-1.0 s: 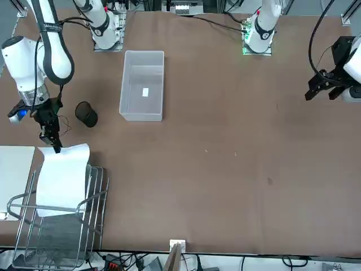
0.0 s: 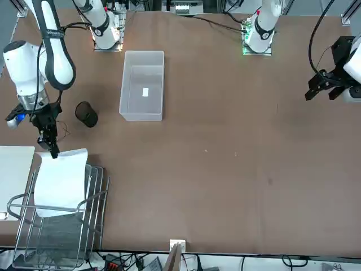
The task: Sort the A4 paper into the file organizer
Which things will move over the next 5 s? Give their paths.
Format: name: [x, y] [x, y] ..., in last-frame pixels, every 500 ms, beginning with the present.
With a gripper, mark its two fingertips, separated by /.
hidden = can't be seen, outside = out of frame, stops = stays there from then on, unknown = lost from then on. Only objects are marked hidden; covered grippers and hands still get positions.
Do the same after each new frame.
white A4 paper sheet: [60, 183] [61, 188] [62, 191] [60, 197] [58, 204] [56, 210] [59, 205] stops
left gripper: [54, 158]/[56, 156] [52, 168]/[55, 166] [50, 174]/[52, 172] [50, 176]/[53, 171] [51, 177]/[55, 171] [52, 178]/[56, 170] [52, 176]/[58, 159] [47, 165]/[47, 146] [39, 145]/[30, 131] [31, 119]/[10, 116] [29, 105]/[6, 107]

